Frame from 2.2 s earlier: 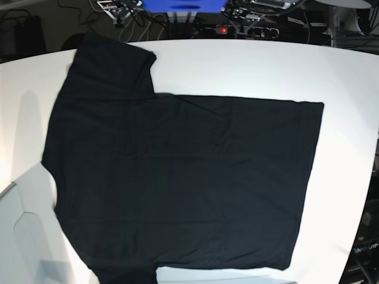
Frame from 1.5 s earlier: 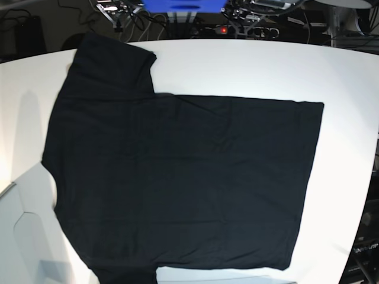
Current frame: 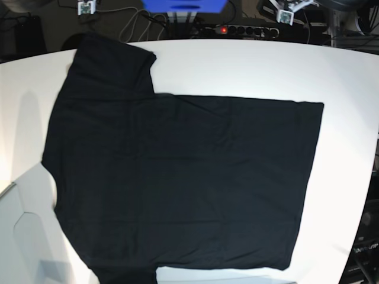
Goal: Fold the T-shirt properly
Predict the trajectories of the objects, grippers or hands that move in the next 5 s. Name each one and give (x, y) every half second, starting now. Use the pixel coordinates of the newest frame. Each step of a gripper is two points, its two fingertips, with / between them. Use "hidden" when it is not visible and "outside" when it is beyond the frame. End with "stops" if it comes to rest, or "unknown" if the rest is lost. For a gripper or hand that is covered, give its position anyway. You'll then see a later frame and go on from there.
black T-shirt: (173, 170) (173, 170) (173, 170) (173, 170) (173, 170) (173, 170) (175, 170) (177, 169) (178, 168) (178, 167) (177, 162)
robot's left gripper: (280, 15)/(280, 15) (292, 38)/(292, 38) (328, 71)/(307, 73) (333, 92)/(313, 97) (332, 105)/(313, 111) (330, 104)/(313, 111) (324, 106)/(317, 108) (321, 104)/(321, 104) (321, 102)/(321, 102) (321, 100)/(320, 100) (315, 87)/(314, 87)
robot's right gripper: (99, 5)/(98, 5) (88, 37)/(87, 37) (92, 70)/(77, 70) (80, 78)/(63, 76) (80, 78)/(63, 76) (80, 78)/(63, 76) (80, 77)/(63, 76) (91, 73)/(71, 72) (92, 71)/(73, 70) (93, 67)/(81, 68) (70, 66)/(69, 66)

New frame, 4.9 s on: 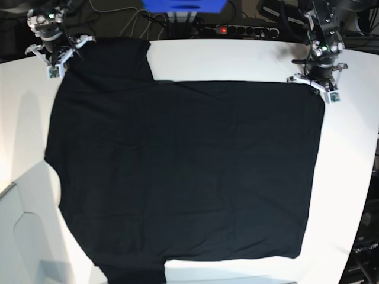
black T-shirt: (178, 162) (176, 161) (178, 173) (180, 185) (181, 192) (181, 194) stops
robot's left gripper: (316, 89)/(315, 89) (313, 84)/(312, 84) (326, 89)/(326, 89) (331, 113)/(331, 113) (334, 149)/(334, 150) (326, 171)/(325, 171) (325, 176)/(325, 176) (328, 173)/(322, 178) (345, 152)/(332, 164) (332, 140)/(320, 151) (325, 143)/(324, 144)
robot's right gripper: (71, 67)/(70, 67) (67, 75)/(66, 76) (64, 96)/(63, 96) (60, 134)/(58, 134) (62, 166)/(61, 166) (68, 188)/(66, 188) (71, 194)/(70, 194) (75, 196)/(74, 196) (82, 197)/(69, 197) (77, 183)/(63, 184) (58, 167)/(45, 167)

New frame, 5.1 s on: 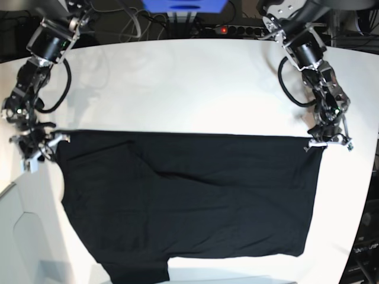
robot's right gripper: (59, 162)/(46, 162) (59, 156)/(46, 157) (79, 178)/(67, 179) (91, 197)/(80, 198) (90, 190)/(78, 190) (85, 190)/(84, 190) (85, 207)/(84, 207) (87, 215)/(86, 215) (92, 215)/(81, 215) (70, 182)/(55, 182) (60, 156)/(46, 155)

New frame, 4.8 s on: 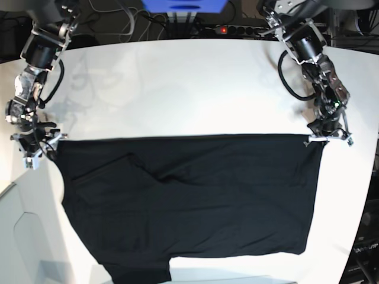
black T-shirt: (183, 198) (183, 196) (179, 177) (174, 145) (174, 130) (177, 124) stops
robot's left gripper: (325, 137)/(324, 138) (325, 133)/(324, 134) (324, 110)/(323, 111) (318, 72)/(317, 72) (315, 55)/(314, 55) (321, 45)/(320, 46) (325, 44)/(318, 48) (349, 56)/(333, 67) (362, 100)/(347, 115) (351, 140)/(336, 152) (335, 164)/(320, 174)
robot's right gripper: (58, 159)/(45, 159) (60, 154)/(48, 153) (50, 129)/(47, 130) (41, 93)/(38, 93) (42, 83)/(39, 84) (42, 81)/(39, 81) (44, 77)/(36, 78) (35, 101)/(22, 102) (60, 173)/(47, 175) (80, 193)/(67, 192) (81, 193)/(68, 191)

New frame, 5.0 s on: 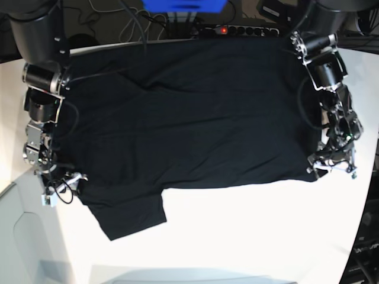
black T-shirt: (176, 123) (176, 123) (176, 123) (176, 123) (176, 122) (174, 111) (172, 98) (173, 95) stops
robot's left gripper: (335, 164)/(320, 174) (328, 166)/(313, 176) (319, 172)/(306, 178) (311, 176)/(310, 176) (317, 171)/(316, 171) (330, 163)/(329, 163) (330, 129)/(329, 130) (325, 112)/(324, 112) stops
robot's right gripper: (81, 193)/(68, 191) (80, 190)/(74, 189) (82, 188)/(81, 188) (80, 187)/(79, 187) (68, 188)/(67, 188) (61, 174)/(59, 174) (50, 158)/(48, 158) (55, 139)/(54, 140) (56, 159)/(40, 159) (84, 181)/(70, 182) (86, 167)/(72, 168)

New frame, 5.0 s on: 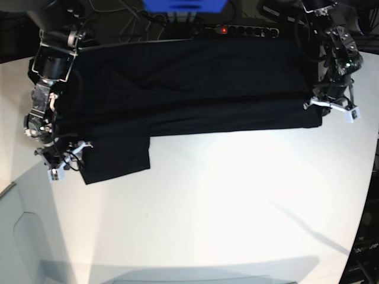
black T-shirt: (173, 95) (173, 95) (175, 91) (179, 88) (177, 85) (176, 84) (176, 83) (178, 80) stops
robot's left gripper: (325, 114)/(325, 114) (325, 114)/(325, 114) (329, 125)/(328, 125) (330, 113)/(329, 113) (334, 110)/(334, 110) (334, 108)/(333, 109) (336, 106)/(336, 106) (341, 106)/(340, 106) (332, 84)/(331, 84) (330, 79)/(329, 80) (329, 78)/(329, 79)
robot's right gripper: (86, 167)/(72, 168) (82, 167)/(82, 167) (61, 164)/(60, 164) (55, 121)/(54, 122) (37, 105)/(37, 105) (37, 86)/(36, 86) (45, 76)/(44, 76) (47, 72)/(46, 72) (43, 83)/(42, 84) (52, 103)/(51, 103) (44, 108)/(43, 108)

